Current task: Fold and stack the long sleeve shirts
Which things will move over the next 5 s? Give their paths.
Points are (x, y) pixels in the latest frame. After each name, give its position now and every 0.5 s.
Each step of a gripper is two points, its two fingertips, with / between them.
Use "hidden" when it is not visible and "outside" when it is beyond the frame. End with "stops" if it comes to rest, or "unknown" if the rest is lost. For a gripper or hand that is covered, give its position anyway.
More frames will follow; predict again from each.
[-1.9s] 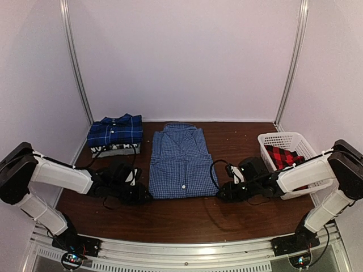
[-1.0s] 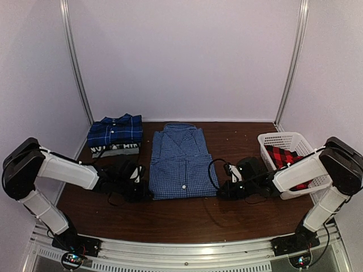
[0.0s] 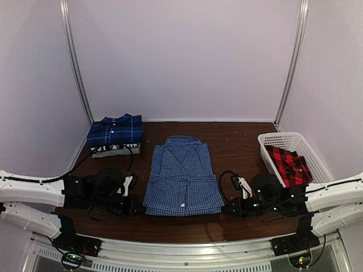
blue checked shirt: (183, 179) (184, 173) (185, 167) (190, 188) (190, 189) (187, 188) stops
robot's left gripper: (145, 209)/(145, 209) (156, 142)/(156, 142) (163, 149)/(163, 149) (158, 169)/(158, 169) (154, 167)/(155, 166) (151, 159)/(154, 158) (169, 167)/(169, 167) (170, 165)/(170, 165) (163, 152)/(165, 152) (166, 171)/(166, 171) (163, 167)/(163, 167)
robot's right gripper: (222, 210)/(222, 210) (210, 143)/(210, 144) (209, 149)/(209, 149) (225, 171)/(226, 171) (220, 162)/(225, 163) (207, 162)/(216, 161) (194, 169)/(202, 168) (193, 167)/(200, 165) (194, 160)/(203, 159) (199, 164)/(208, 163) (204, 166)/(213, 165)

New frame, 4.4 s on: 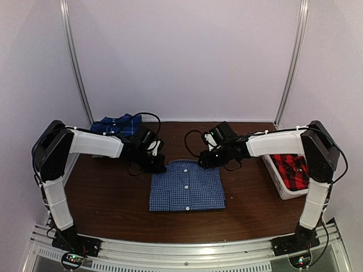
blue checked shirt: (187, 187) (187, 186) (188, 185) (188, 185) (188, 185) (188, 185) (188, 185) (181, 183) (166, 181) (164, 179) (160, 174)
robot's left gripper: (165, 170)/(165, 170) (163, 168)/(163, 168) (158, 164)/(160, 163) (147, 164)/(152, 163) (145, 186)/(153, 183) (153, 190)/(160, 188) (160, 190)/(160, 190) (149, 182)/(149, 182) (138, 176)/(138, 175) (138, 172)/(138, 172) (136, 162)/(136, 162)
robot's right gripper: (199, 163)/(208, 162) (205, 167)/(213, 166) (204, 164)/(212, 163) (208, 157)/(217, 156) (203, 167)/(212, 166) (203, 171)/(212, 169) (205, 173)/(214, 171) (202, 175)/(211, 173) (193, 180)/(198, 179) (194, 182)/(199, 180) (189, 176)/(194, 175)

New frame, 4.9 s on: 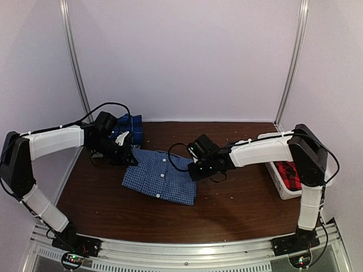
blue checked shirt: (162, 176) (146, 163) (137, 153) (141, 154) (143, 157) (157, 168) (175, 182) (183, 189) (181, 186) (181, 185) (185, 186)
robot's left gripper: (136, 164)/(137, 164) (139, 143)/(139, 143) (146, 135)/(146, 135) (152, 136)/(152, 135) (154, 138)/(154, 138) (193, 169)/(196, 169) (183, 164)/(194, 163) (151, 171)/(162, 169) (157, 177)/(163, 176) (158, 167)/(158, 166) (148, 183)/(157, 181)
robot's right gripper: (190, 175)/(195, 174) (168, 177)/(172, 176) (138, 175)/(143, 175) (136, 173)/(140, 175) (151, 167)/(155, 170) (206, 145)/(213, 149) (219, 167)/(231, 169) (215, 184)/(228, 185) (210, 183)/(218, 184) (201, 167)/(202, 167) (211, 169)/(220, 169)

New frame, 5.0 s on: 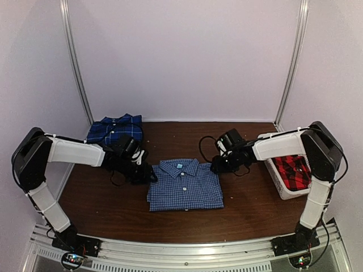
blue checked shirt: (185, 186) (185, 186) (185, 186) (197, 179) (209, 172) (215, 168) stops
stack of folded shirts with dark blue plaid shirt: (116, 135) (116, 135) (116, 135) (116, 135) (116, 135) (116, 135) (116, 135) (116, 135) (116, 135) (117, 137) (126, 151)
robot's left gripper: (148, 182)/(157, 180) (158, 162)/(160, 162) (160, 171)/(160, 171) (155, 160)/(159, 159) (147, 155)/(151, 154) (131, 159)/(136, 157) (113, 160)/(118, 154) (117, 159)/(121, 151) (120, 155)/(121, 151) (123, 154)/(123, 154) (129, 171)/(129, 171)
robot's right gripper: (211, 169)/(220, 168) (200, 162)/(209, 161) (195, 173)/(204, 171) (206, 167)/(215, 166) (220, 162)/(230, 161) (227, 159)/(239, 158) (218, 140)/(232, 140) (218, 144)/(232, 143) (219, 144)/(233, 143) (220, 146)/(234, 145) (221, 153)/(234, 152)

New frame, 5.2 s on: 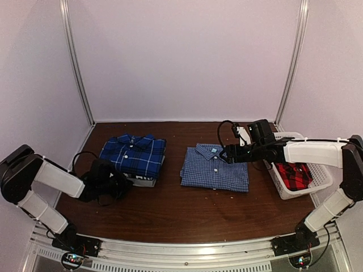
stack of folded shirts with dark blue plaid shirt: (132, 160) (136, 164) (139, 165) stops
robot's left gripper: (132, 183)/(132, 183) (138, 189)/(138, 189) (136, 192)/(139, 187) (136, 168)/(143, 163) (169, 142)/(178, 141) (182, 151)/(186, 151) (178, 154)/(183, 153) (182, 158)/(191, 158) (183, 161)/(191, 161) (187, 163)/(192, 162) (192, 163)/(192, 163)
robot's right gripper: (219, 156)/(233, 155) (217, 157)/(230, 156) (217, 158)/(230, 156) (219, 158)/(233, 157) (225, 154)/(240, 155) (231, 156)/(246, 159) (236, 162)/(251, 165) (239, 167)/(254, 170) (238, 169)/(252, 172) (235, 167)/(246, 170) (239, 170)/(240, 171)

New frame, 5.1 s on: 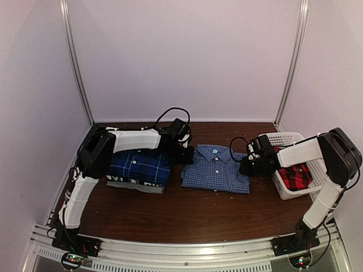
blue checked shirt: (216, 169) (215, 164) (204, 155) (169, 150) (141, 151) (137, 157) (138, 162) stops
robot's left gripper: (192, 163)/(193, 163) (195, 153)/(195, 153) (189, 138)/(190, 138) (147, 132)/(147, 132) (116, 135)/(116, 135) (114, 154)/(114, 154) (103, 155)/(113, 153) (106, 130)/(126, 126) (152, 136)/(173, 137) (185, 156)/(205, 158) (178, 162)/(198, 163)
robot's right gripper: (239, 170)/(240, 170) (240, 164)/(240, 164) (230, 149)/(231, 149) (190, 143)/(191, 143) (158, 143)/(159, 143) (163, 160)/(167, 161) (171, 164)/(181, 166) (179, 147)/(197, 148) (206, 131)/(226, 135) (219, 128)/(239, 132) (222, 130)/(242, 134)

